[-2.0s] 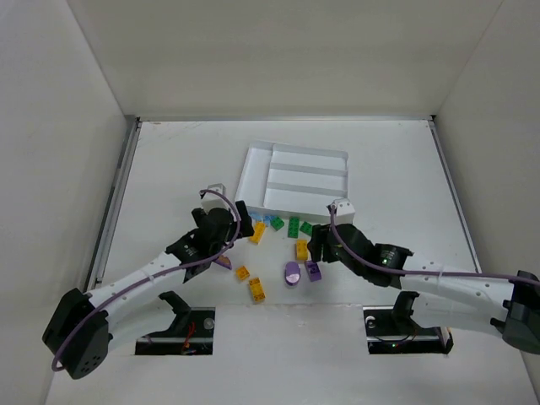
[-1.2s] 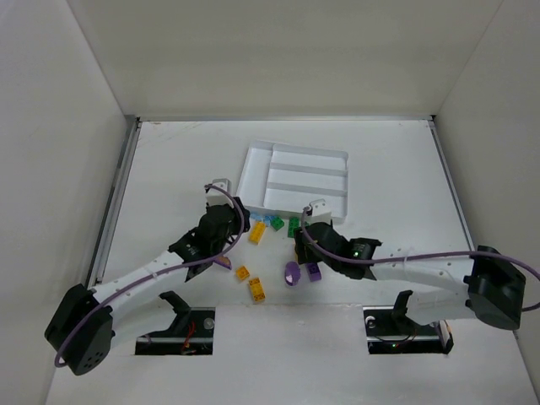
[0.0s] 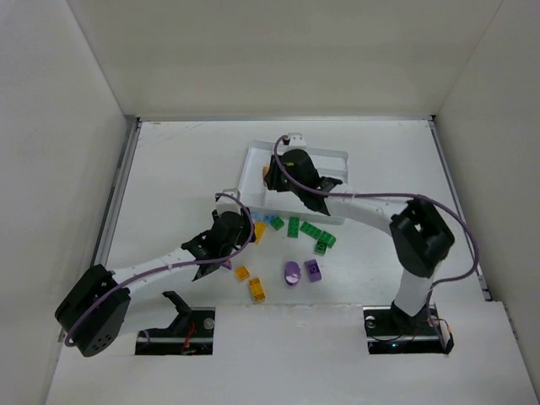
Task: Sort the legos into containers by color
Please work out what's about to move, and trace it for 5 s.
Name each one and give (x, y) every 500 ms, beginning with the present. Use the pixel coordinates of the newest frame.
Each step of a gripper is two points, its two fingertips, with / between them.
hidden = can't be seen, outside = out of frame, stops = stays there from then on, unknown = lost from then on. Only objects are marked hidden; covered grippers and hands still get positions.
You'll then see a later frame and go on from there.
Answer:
yellow lego brick: (267, 174) hidden (256, 172) (256, 172) hidden hidden hidden (258, 161) stops
yellow lego brick: (257, 232) (257, 232) hidden hidden hidden hidden hidden (258, 186) stops
yellow lego brick: (256, 289) (256, 289) (256, 289) (256, 289) (256, 289) (256, 289) (256, 289) (257, 281) (263, 234) (262, 176) (262, 176)
robot's left gripper: (238, 225)/(252, 224) (239, 233)/(256, 234) (245, 231)/(262, 232) (253, 230)/(267, 232) (256, 207)/(266, 207) (254, 183)/(263, 182) (240, 180)/(258, 177) (210, 218)/(225, 213) (216, 237)/(231, 234) (230, 259)/(245, 260) (231, 265)/(251, 267)
robot's right gripper: (266, 178)/(275, 177) (252, 161)/(266, 161) (285, 169)/(297, 169) (295, 197)/(307, 197) (303, 215)/(315, 215) (287, 245)/(301, 239) (255, 287)/(271, 272) (252, 287)/(258, 282) (261, 231)/(268, 227) (256, 174)/(264, 173) (263, 172)/(277, 171)

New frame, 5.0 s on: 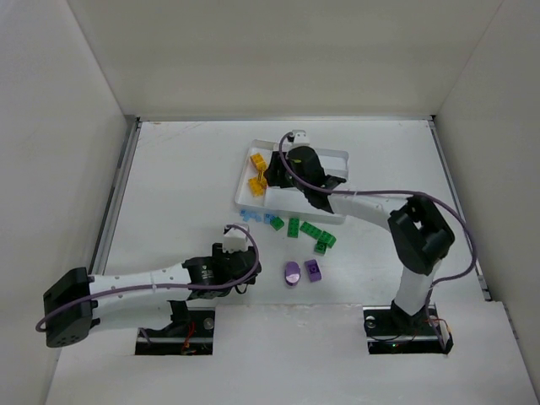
purple oval lego: (292, 273) (292, 273) (292, 273) (292, 273) hidden hidden hidden hidden hidden (287, 156) (287, 156)
robot's left gripper: (231, 265)/(251, 268) (236, 269)/(252, 272) (244, 242)/(258, 243) (244, 186)/(257, 184) (244, 184)/(263, 182) (226, 214)/(247, 212) (217, 248)/(243, 248) (211, 252)/(240, 251) (212, 257)/(240, 255) stops
robot's right gripper: (265, 173)/(279, 172) (282, 185)/(296, 183) (302, 197)/(315, 196) (293, 234)/(305, 230) (282, 264)/(301, 254) (281, 275)/(295, 268) (282, 211)/(297, 208) (285, 154)/(300, 155) (282, 151)/(298, 152) (291, 153)/(309, 154) (294, 183)/(312, 184)

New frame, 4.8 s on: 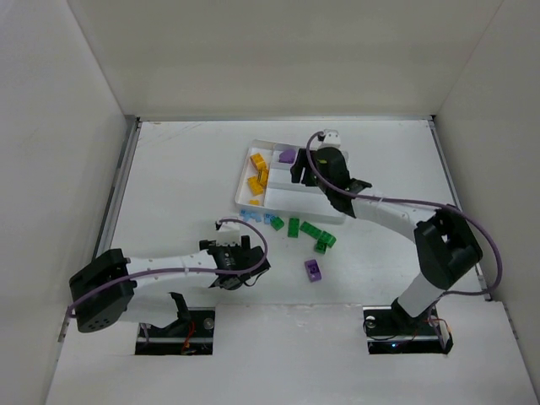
purple half-round lego with orange print: hidden hidden hidden hidden hidden (294, 162) hidden (305, 158) stops
purple rectangular lego: (313, 270) (313, 270) hidden hidden hidden (310, 268) (312, 261) (325, 208) hidden hidden hidden
robot's left gripper: (210, 260)/(238, 257) (217, 259)/(240, 256) (227, 264)/(236, 263) (238, 240)/(245, 239) (272, 169)/(279, 167) (297, 148)/(304, 147) (303, 147)/(311, 147) (290, 154)/(304, 153) (273, 182)/(289, 182) (258, 222)/(278, 225) (262, 225)/(282, 228)
robot's right gripper: (292, 169)/(310, 170) (302, 194)/(320, 194) (320, 211)/(327, 211) (305, 260)/(324, 256) (306, 268)/(321, 265) (306, 269)/(315, 267) (309, 262)/(317, 261) (323, 208)/(332, 210) (326, 148)/(334, 151) (322, 147)/(329, 150) (319, 149)/(333, 154)

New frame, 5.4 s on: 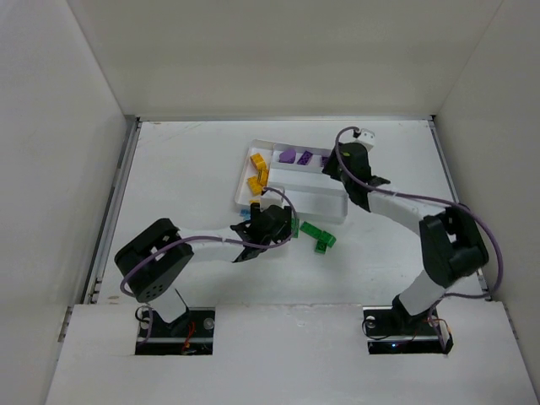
small green lego: (321, 247) hidden hidden hidden hidden hidden hidden hidden (308, 171) stops
robot's left gripper: (268, 222)/(287, 224) (271, 219)/(287, 221) (274, 212)/(287, 214) (278, 183)/(290, 183) (276, 167)/(288, 167) (267, 176)/(283, 175) (270, 213)/(285, 214) (280, 234)/(294, 237) (290, 230)/(301, 233) (285, 222)/(293, 223) (279, 193)/(287, 193)
robot's right gripper: (326, 162)/(338, 166) (321, 199)/(336, 202) (311, 243)/(330, 244) (313, 248)/(328, 249) (315, 245)/(325, 246) (307, 200)/(317, 202) (292, 171)/(303, 174) (301, 176)/(316, 178) (317, 211)/(331, 212) (316, 236)/(338, 238) (309, 241)/(328, 239)

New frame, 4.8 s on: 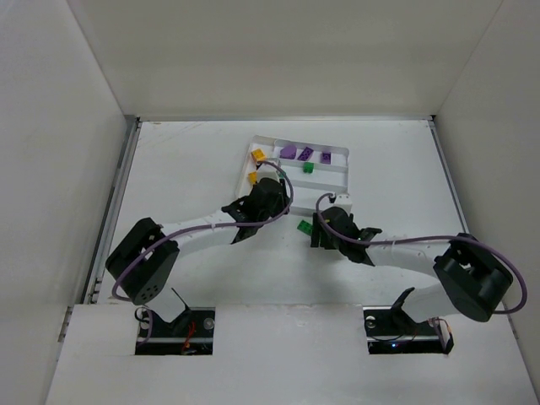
green square lego: hidden hidden (316, 234) (326, 191) (321, 180) (317, 176) stops
robot's left gripper: (279, 199)/(287, 199) (281, 194)/(290, 195) (286, 164)/(294, 164) (285, 163)/(293, 162) (270, 174)/(286, 173) (287, 214)/(309, 218) (290, 221)/(312, 221) (296, 220)/(306, 220) (289, 226)/(303, 227) (291, 227)/(300, 228) (315, 172)/(324, 173)
robot's right gripper: (312, 237)/(332, 237) (307, 246)/(326, 243) (312, 240)/(322, 239) (323, 197)/(332, 198) (318, 175)/(327, 176) (314, 174)/(331, 176) (328, 176)/(345, 180) (337, 175)/(354, 180) (336, 178)/(353, 183) (339, 178)/(355, 183) (357, 178)/(372, 186)

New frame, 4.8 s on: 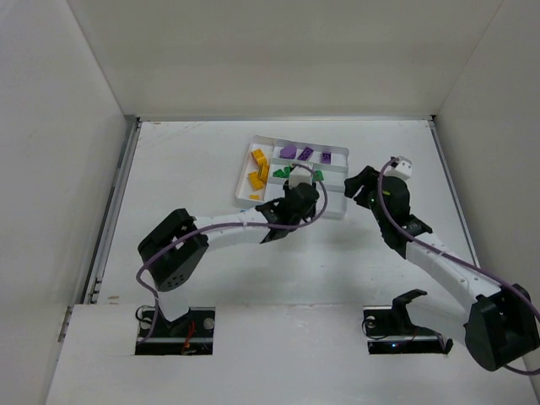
tiny light blue lego: hidden hidden (273, 218) (273, 218) (273, 218) hidden hidden hidden (313, 191) stops
robot's left gripper: (302, 199)/(312, 201) (327, 172)/(335, 174) (305, 180)/(319, 184) (245, 208)/(256, 207) (234, 219)/(244, 217) (233, 218)/(243, 216) (235, 213)/(245, 212) (237, 211)/(247, 209) (236, 208)/(242, 208) (231, 200)/(236, 198) (236, 201)/(241, 200)
robot's right gripper: (347, 180)/(362, 186) (357, 177)/(371, 185) (351, 182)/(363, 187) (287, 210)/(296, 208) (273, 224)/(286, 221) (274, 217)/(277, 215) (284, 199)/(288, 198) (277, 205)/(290, 203) (266, 224)/(278, 221) (261, 220)/(270, 218) (267, 221)/(271, 221)

